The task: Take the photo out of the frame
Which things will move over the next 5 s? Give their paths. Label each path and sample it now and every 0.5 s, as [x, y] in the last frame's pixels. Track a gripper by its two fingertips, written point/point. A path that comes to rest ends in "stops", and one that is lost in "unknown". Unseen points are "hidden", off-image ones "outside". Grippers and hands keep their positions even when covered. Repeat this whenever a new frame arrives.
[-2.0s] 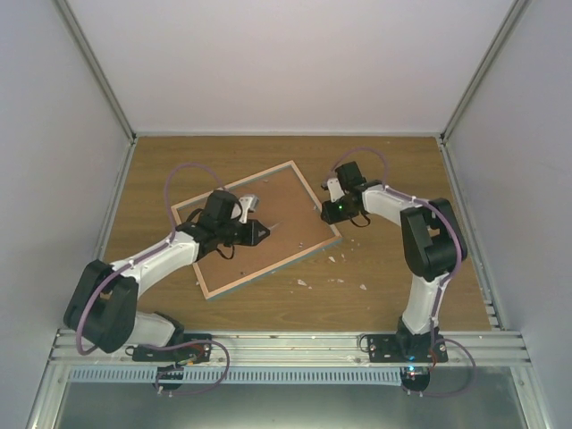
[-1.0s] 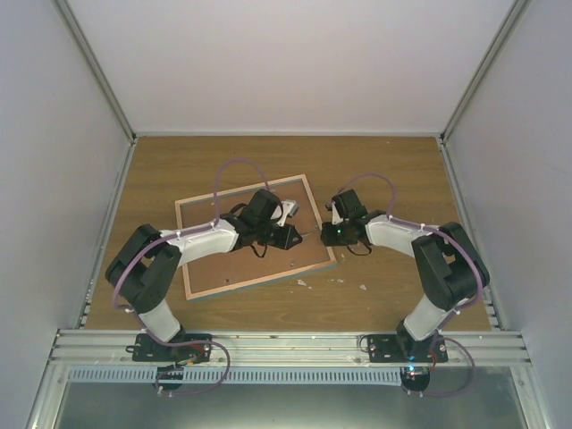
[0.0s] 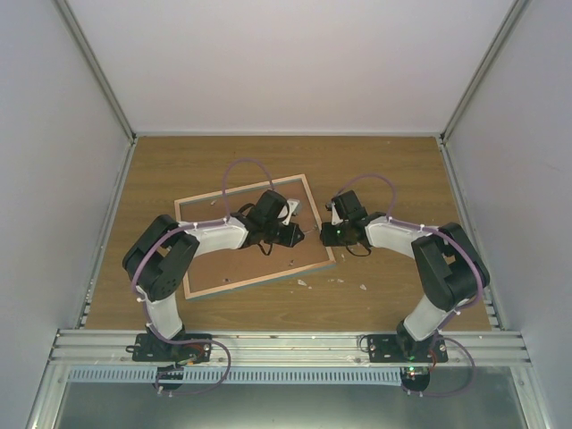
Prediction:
turquoise wooden picture frame: [251, 234] [250, 233] [254, 233] [281, 223] [291, 221] [289, 222] [288, 223] [288, 223] [288, 223] [285, 221] [278, 215]
brown backing board: [251, 234] [250, 233] [254, 233] [281, 223] [291, 221] [289, 222] [288, 223] [288, 223] [288, 223] [285, 221] [278, 215]
clear-handled screwdriver: [301, 234] [296, 231] [273, 219] [216, 211] [184, 221] [175, 228] stops
robot's left gripper: [300, 236]/[303, 237] [296, 232]/[299, 233] [277, 220]/[281, 220] [213, 208]/[216, 207] [179, 223]/[182, 221] [167, 228]/[170, 225] [165, 240]/[172, 232] [176, 246]/[189, 230] [208, 274]/[222, 257] [219, 270]/[233, 253] [211, 243]/[228, 226]
robot's right gripper: [321, 237]/[325, 237] [321, 237]/[325, 237] [323, 236]/[327, 236] [353, 240]/[357, 240] [358, 241]/[362, 242] [357, 241]/[361, 242] [353, 245]/[361, 246] [353, 243]/[365, 245] [349, 247]/[364, 249] [342, 250]/[357, 251] [319, 269]/[333, 266]

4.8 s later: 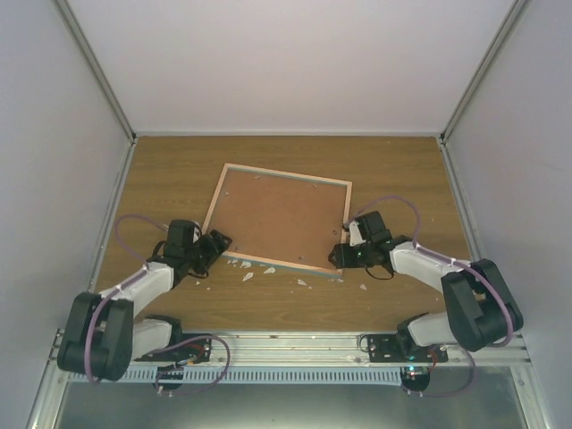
robot's left gripper: [214, 257]/[230, 240] [210, 233]/[227, 218] [222, 252]/[240, 238] [232, 247]/[250, 234] [232, 238]/[251, 226] [220, 230]/[241, 219] [220, 254]/[238, 247] [227, 262]/[237, 259] [225, 256]/[230, 254] [223, 251]/[228, 250] [224, 245]/[229, 244]
robot's right gripper: [329, 259]/[344, 258] [311, 269]/[328, 264] [331, 188]/[354, 186] [330, 183]/[349, 179] [333, 210]/[349, 208] [320, 244]/[339, 240] [318, 244]/[340, 237] [305, 253]/[326, 239] [282, 274]/[297, 250] [277, 292]/[285, 264] [276, 276]/[284, 254]

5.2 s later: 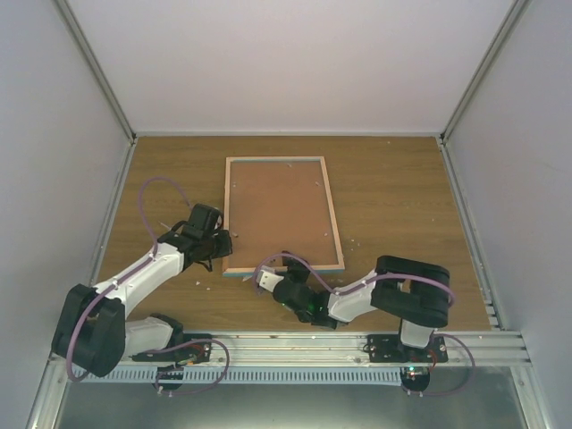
turquoise wooden picture frame: [280, 213] [282, 213] [282, 207] [280, 192] [273, 176] [308, 171] [320, 182] [315, 195] [310, 207] [307, 214] [307, 214]
brown backing board: [280, 213] [282, 213] [282, 207] [280, 192] [268, 177] hidden hidden hidden hidden hidden hidden
hot-air balloon photo: hidden hidden hidden hidden hidden [313, 168] [314, 179] [310, 193] [306, 206] [304, 214] [304, 214]
white mat border: hidden hidden hidden hidden hidden [315, 169] [316, 181] [312, 194] [309, 207] [307, 214] [307, 214]
robot's left gripper: [224, 245]/[229, 244] [226, 244]/[230, 243] [217, 230]/[225, 228] [183, 207]/[205, 198] [177, 210]/[200, 199] [179, 214]/[202, 203] [188, 217]/[210, 206] [206, 232]/[225, 220] [209, 234]/[227, 222] [209, 234]/[228, 222] [213, 238]/[232, 225]
robot's right gripper: [276, 271]/[284, 252] [277, 259]/[281, 250] [278, 252]/[279, 247] [279, 231]/[283, 225] [284, 209]/[289, 204] [328, 194]/[334, 192] [345, 208]/[348, 210] [343, 224]/[343, 228] [336, 235]/[337, 241] [333, 241]/[340, 266] [343, 244]/[358, 269]

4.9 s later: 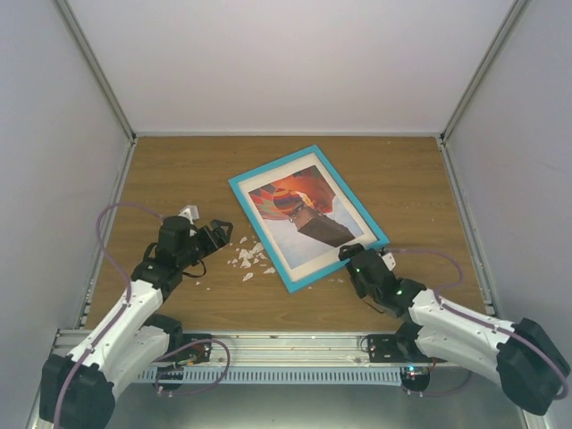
turquoise wooden picture frame: [307, 214] [307, 214] [307, 214] [305, 215] [292, 220] [274, 226] [270, 228] [270, 228] [272, 231] [272, 228] [272, 224]
hot-air balloon photo: [304, 214] [304, 214] [304, 214] [302, 215] [291, 220] [274, 226] [270, 228] [270, 228] [272, 231] stops
white mat border: [307, 214] [307, 214] [307, 214] [304, 215] [292, 221] [274, 227] [270, 229] [270, 229] [272, 232] stops
robot's left gripper: [212, 237]/[231, 224] [229, 247]/[249, 237] [245, 241]/[264, 234] [250, 240]/[263, 237] [239, 237]/[249, 234] [214, 237]/[231, 233] [209, 238]/[229, 233] [210, 242]/[228, 238] [209, 241]/[229, 237] [205, 235]/[230, 229] [202, 222]/[232, 215]
robot's right gripper: [343, 247]/[356, 273] [341, 207]/[366, 214] [356, 197]/[371, 199] [357, 208]/[364, 210] [342, 228]/[348, 229] [317, 245]/[327, 245] [313, 232]/[327, 231] [316, 231]/[325, 230] [319, 228]/[326, 227] [320, 224]/[326, 224] [322, 219]/[329, 218]

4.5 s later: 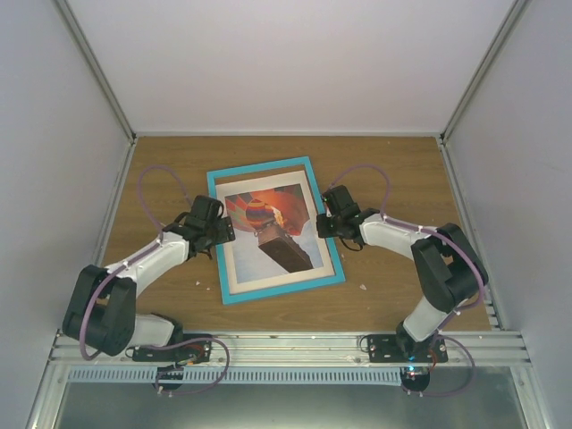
turquoise wooden picture frame: [272, 228] [272, 223] [302, 206] [359, 185] [389, 192] [390, 200] stops
white mat border: [273, 234] [273, 234] [273, 234] [273, 234] [273, 234] [273, 234] [273, 234] [273, 234] [273, 234] [273, 234] [274, 222]
robot's left gripper: [204, 234]/[231, 228] [203, 222]/[232, 214] [204, 219]/[234, 212] [203, 200]/[237, 199] [200, 201]/[235, 204] [201, 204]/[236, 207] [206, 207]/[239, 208] [220, 235]/[249, 232] [216, 258]/[245, 250] [221, 255]/[249, 247] [227, 240]/[254, 231]
robot's right gripper: [320, 224]/[326, 224] [322, 218]/[328, 217] [352, 202]/[359, 202] [406, 186]/[413, 185] [436, 193]/[442, 193] [435, 203]/[441, 203] [435, 194]/[453, 195] [374, 186]/[395, 187] [318, 231]/[338, 227] [307, 239]/[326, 236] [304, 228]/[325, 226]

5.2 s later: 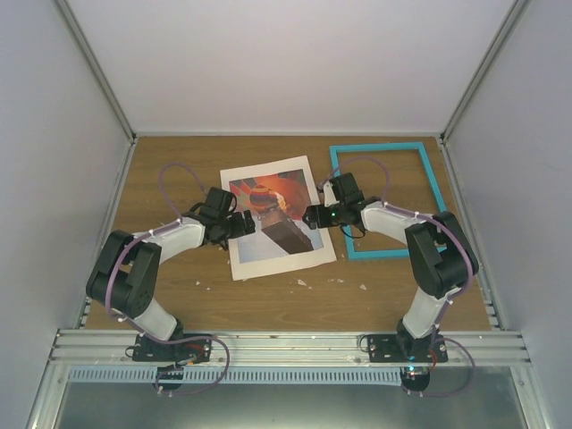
white mat border: [274, 216] [274, 217] [274, 217] [274, 217] [274, 217] [274, 217] [273, 217] [273, 216] [271, 215] [267, 214] [262, 208]
robot's left gripper: [227, 232]/[254, 224] [225, 229]/[253, 222] [223, 232]/[251, 224] [222, 246]/[250, 239] [225, 246]/[252, 239] [226, 246]/[254, 239] [226, 246]/[254, 239] [227, 245]/[254, 239] [227, 245]/[254, 238] [222, 243]/[249, 235] [216, 234]/[243, 224]
robot's right gripper: [303, 219]/[324, 216] [301, 215]/[322, 212] [307, 226]/[330, 223] [306, 235]/[327, 232] [305, 233]/[327, 230] [305, 230]/[326, 227] [305, 233]/[327, 230] [304, 230]/[325, 228] [303, 228]/[323, 226] [299, 228]/[318, 227] [293, 219]/[312, 218]

